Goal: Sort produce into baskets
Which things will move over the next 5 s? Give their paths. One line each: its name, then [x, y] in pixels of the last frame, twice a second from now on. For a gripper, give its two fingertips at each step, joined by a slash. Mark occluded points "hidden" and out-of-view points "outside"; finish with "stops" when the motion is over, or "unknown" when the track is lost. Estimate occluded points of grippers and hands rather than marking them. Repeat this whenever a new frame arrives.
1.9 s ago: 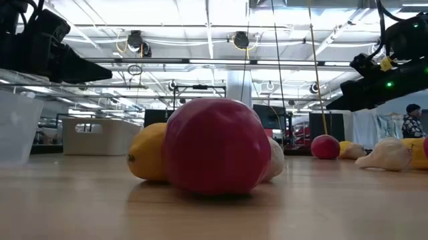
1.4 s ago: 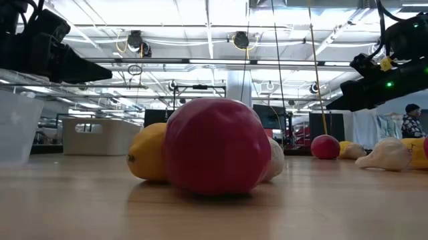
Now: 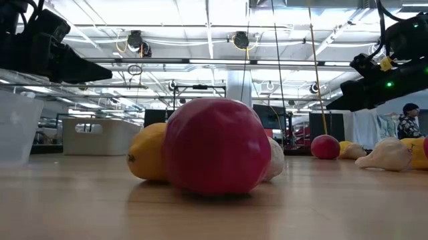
robot's left gripper: [111, 77]/[110, 75] [111, 77]/[110, 75] [111, 77]/[110, 75] [112, 74]/[110, 72] [109, 21]/[108, 11] [142, 15]/[141, 7] [170, 48]/[168, 41] [159, 41]/[158, 39] [157, 65]/[154, 64] [156, 68]/[153, 67] [162, 78]/[158, 75]
robot's right gripper: [328, 108]/[328, 108] [328, 108]/[328, 108] [328, 108]/[328, 108] [326, 104]/[326, 104] [316, 47]/[316, 47] [295, 4]/[295, 4] outside [204, 61]/[204, 61] [205, 92]/[207, 92] [205, 102]/[207, 102] [207, 127]/[207, 124]

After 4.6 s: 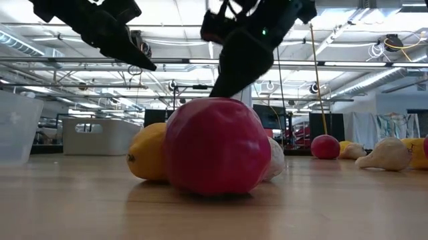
robot's left gripper: [155, 69]/[152, 67] [167, 83]/[163, 81] [150, 84]/[144, 80] [133, 75]/[129, 72] [134, 73]/[129, 70] [135, 72]/[131, 69] [135, 72]/[131, 69] [128, 67]/[129, 68] [129, 50]/[132, 48] [134, 52]/[137, 51] [135, 53]/[137, 51]
robot's right gripper: [206, 112]/[207, 111] [208, 132]/[208, 128] [208, 143]/[209, 138] [213, 153]/[216, 147] [218, 162]/[222, 155] [229, 169]/[233, 163] [240, 168]/[244, 163] [218, 103]/[224, 103] [221, 104]/[230, 105] [227, 100]/[238, 102] [291, 93]/[305, 90]

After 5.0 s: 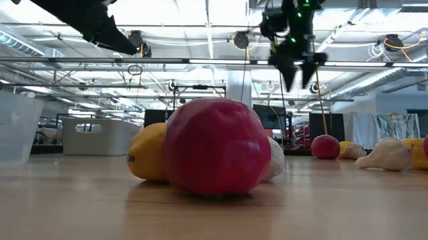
yellow lemon: [346, 149] [346, 149] [346, 149] [346, 149] [344, 149] [342, 149] [336, 146] [303, 127] [244, 98] hidden hidden
robot's left gripper: [135, 53]/[137, 51] [135, 53]/[137, 50] [136, 53]/[137, 50] [136, 53]/[137, 50] [136, 53]/[137, 50] [136, 53]/[137, 50] [136, 53]/[137, 50] [133, 55]/[135, 54] [113, 61]/[121, 64] [118, 71]/[125, 74] [119, 72]/[125, 75]
robot's right gripper: [291, 93]/[305, 90] [319, 122]/[336, 116] [328, 132]/[348, 127] [329, 145]/[349, 140] [334, 153]/[356, 148] [331, 156]/[354, 152] [332, 155]/[345, 153] [294, 127]/[306, 126] [230, 91]/[240, 96] [217, 104]/[228, 108] [223, 111]/[237, 114]

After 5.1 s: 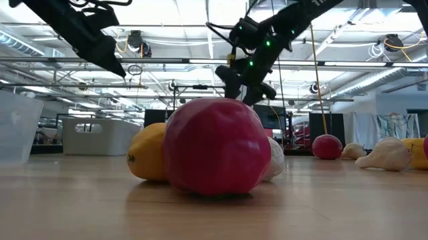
robot's left gripper: [119, 72]/[125, 75] [127, 79]/[130, 79] [139, 81]/[141, 81] [158, 50]/[152, 42] [159, 47]/[152, 40] [159, 47]/[152, 40] [142, 57]/[132, 45] [123, 35]/[102, 19] stops
robot's right gripper: [224, 108]/[237, 111] [249, 87]/[260, 94] [307, 68]/[313, 77] [376, 51]/[369, 59] [418, 40]/outside [427, 45]/outside outside outside outside outside outside

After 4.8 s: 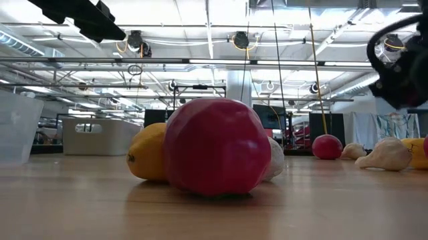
yellow lemon: hidden hidden [392, 153] [302, 112] hidden hidden hidden hidden hidden hidden hidden
yellow lemon with black writing: [415, 153] [415, 153] hidden [415, 153] [415, 153] [415, 153] [415, 153] [415, 153] [415, 153] [415, 153] [384, 142]
robot's left gripper: [124, 36]/[105, 20] [124, 36]/[106, 21] [124, 37]/[106, 22] [124, 37]/[106, 22] [130, 46]/[120, 39] [128, 52]/[119, 47] [125, 57]/[116, 52] [119, 64]/[108, 58] [118, 71]/[106, 67] [120, 68]/[109, 64] [121, 69]/[110, 65]
robot's right gripper: outside outside outside [271, 111]/[284, 119] [214, 89]/[226, 92] [228, 110]/[245, 113] [277, 117]/[295, 116] [343, 109]/[359, 101] [404, 132]/[415, 124] outside outside

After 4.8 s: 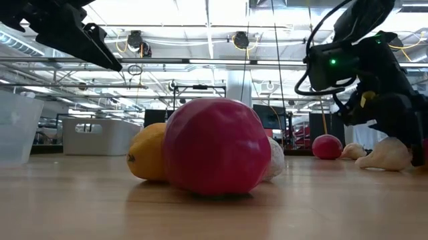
yellow lemon with black writing: [415, 153] [338, 124] [261, 95] hidden hidden hidden hidden hidden hidden hidden hidden
robot's left gripper: [121, 68]/[110, 65] [121, 69]/[110, 69] [138, 71]/[136, 75] [147, 83]/[151, 84] [163, 67]/[168, 66] [164, 74]/[169, 68] [174, 84]/[177, 71] [182, 75]/[178, 49] [168, 110]/[156, 93] [167, 119]/[153, 101] [168, 150]/[154, 143]
robot's right gripper: [427, 166]/outside [392, 143]/[397, 139] [253, 96]/[259, 97] [221, 97]/[226, 100] [214, 109]/[221, 113] [215, 102]/[223, 109] [258, 116]/[258, 111] [300, 136]/[298, 120] stops

